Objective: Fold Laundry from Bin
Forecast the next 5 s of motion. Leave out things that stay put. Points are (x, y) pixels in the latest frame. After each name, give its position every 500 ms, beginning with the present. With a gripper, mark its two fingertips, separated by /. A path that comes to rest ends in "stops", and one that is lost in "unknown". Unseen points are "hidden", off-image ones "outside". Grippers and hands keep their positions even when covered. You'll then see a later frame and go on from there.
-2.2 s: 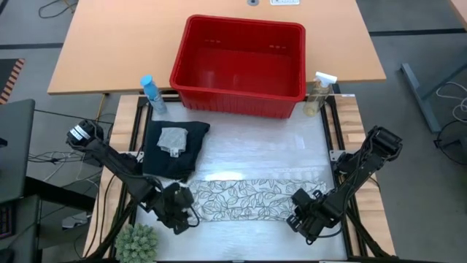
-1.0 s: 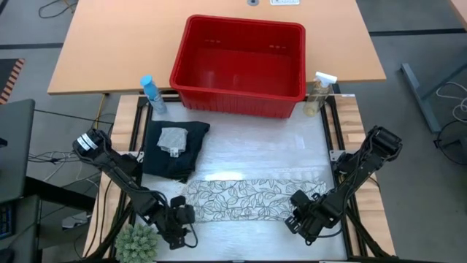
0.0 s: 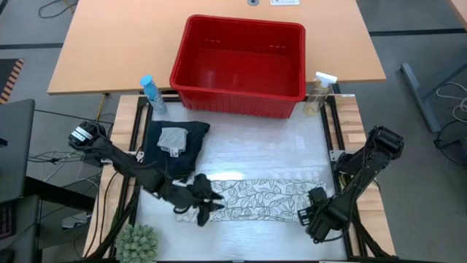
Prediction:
white leaf-patterned cloth: (251, 200) (251, 200) (251, 202) (252, 205) (251, 205) (249, 204) (240, 203) (232, 202) stops
robot's left gripper: (222, 201)/(223, 208) (228, 195)/(229, 202) (229, 197)/(230, 204) (231, 192)/(233, 199) (231, 194)/(233, 200) (236, 205)/(237, 211) (243, 220)/(244, 226) (248, 225)/(249, 231) (248, 230)/(248, 235) (247, 232)/(246, 238) (240, 233)/(238, 239)
robot's right gripper: (312, 216)/(322, 213) (315, 202)/(328, 201) (317, 202)/(329, 201) (317, 210)/(322, 209) (311, 210)/(312, 210) (304, 207)/(304, 206) (292, 203)/(293, 203) (267, 202)/(267, 202) (258, 202)/(258, 202) (250, 201)/(256, 197) (270, 192)/(276, 189)

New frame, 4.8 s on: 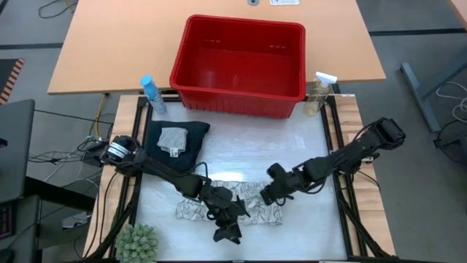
robot's left gripper: (241, 238)/(240, 243) (240, 225)/(238, 232) (238, 225)/(236, 232) (237, 227)/(234, 234) (230, 230)/(227, 237) (226, 230)/(223, 237) (225, 231)/(222, 239) (225, 231)/(222, 239) (225, 231)/(222, 239) (226, 230)/(223, 238) (230, 229)/(227, 237)
robot's right gripper: (259, 195)/(265, 191) (272, 195)/(275, 193) (263, 201)/(267, 198) (246, 184)/(249, 181) (252, 207)/(255, 204) (251, 214)/(253, 213) (256, 213)/(257, 212) (256, 215)/(256, 215) (251, 218)/(251, 218) (240, 213)/(241, 213) (255, 207)/(256, 206)

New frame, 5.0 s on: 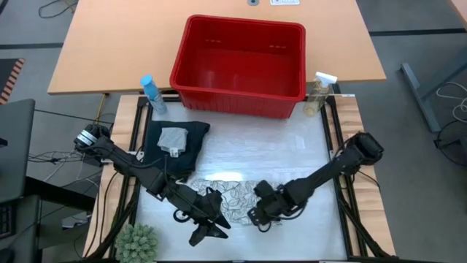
robot's left gripper: (230, 229)/(227, 237) (237, 214)/(236, 222) (247, 217)/(247, 224) (246, 209)/(248, 216) (246, 199)/(249, 206) (246, 191)/(248, 197) (252, 197)/(252, 197) (256, 211)/(256, 211) (256, 207)/(256, 207) (258, 199)/(258, 199) (257, 190)/(257, 190)
robot's right gripper: (255, 207)/(256, 206) (274, 213)/(287, 209) (275, 206)/(288, 204) (273, 204)/(285, 202) (270, 202)/(283, 199) (270, 203)/(282, 201) (269, 205)/(281, 202) (269, 196)/(281, 193) (266, 196)/(275, 189) (277, 200)/(280, 187) (298, 170)/(295, 153)

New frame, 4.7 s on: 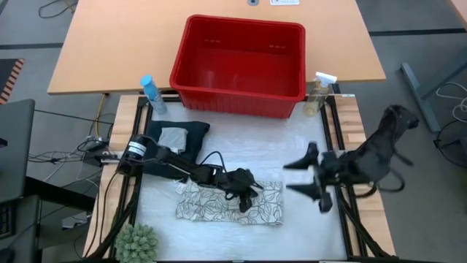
robot's left gripper: (258, 196)/(258, 196) (258, 190)/(258, 190) (254, 205)/(254, 205) (250, 205)/(250, 205) (259, 202)/(259, 202) (276, 191)/(276, 191) (262, 210)/(262, 210) (258, 202)/(258, 202) (260, 203)/(260, 203) (261, 204)/(261, 204) (267, 207)/(267, 207)
robot's right gripper: (287, 191)/(284, 173) (299, 170)/(297, 153) (302, 174)/(297, 160) (301, 180)/(295, 165) (314, 189)/(305, 173) (309, 182)/(303, 168) (298, 188)/(298, 177) (294, 196)/(295, 185) (282, 206)/(287, 200) (278, 209)/(285, 205) (277, 208)/(284, 205)

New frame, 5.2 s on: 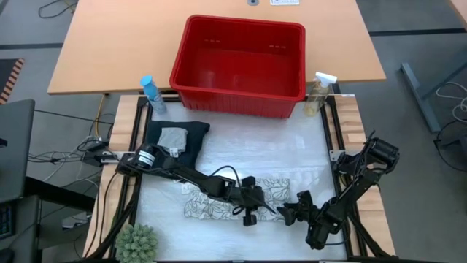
robot's left gripper: (265, 206)/(265, 206) (249, 205)/(249, 205) (266, 213)/(266, 213) (265, 217)/(265, 217) (262, 217)/(262, 217) (221, 155)/(221, 155) (179, 159)/(179, 159) (198, 178)/(198, 178) (230, 209)/(230, 209) (237, 217)/(237, 217) (237, 214)/(237, 214)
robot's right gripper: (277, 208)/(284, 205) (276, 207)/(284, 204) (276, 207)/(283, 204) (276, 206)/(283, 203) (276, 207)/(283, 204) (275, 205)/(282, 202) (273, 203)/(280, 200) (272, 201)/(279, 199) (272, 200)/(279, 198) (273, 199)/(281, 197) (275, 197)/(283, 196)

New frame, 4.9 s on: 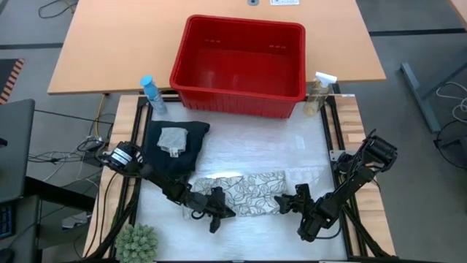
white leaf-patterned cloth: (236, 195) (242, 194) (244, 194) (244, 194) (244, 194) (244, 194) (244, 194) (243, 194) (245, 194) (250, 194) (253, 194)
robot's left gripper: (236, 215)/(236, 215) (239, 215)/(239, 215) (236, 220)/(236, 220) (235, 221)/(235, 221) (235, 221)/(235, 221) (235, 220)/(235, 220) (236, 219)/(236, 219) (235, 218)/(235, 218) (237, 218)/(237, 218) (219, 211)/(219, 211) (213, 206)/(213, 206)
robot's right gripper: (274, 197)/(282, 196) (279, 194)/(288, 193) (279, 188)/(287, 187) (286, 184)/(297, 183) (282, 191)/(293, 189) (282, 190)/(292, 189) (284, 185)/(294, 183) (282, 190)/(289, 189) (286, 190)/(286, 190) (296, 191)/(297, 190) (293, 189)/(294, 189)

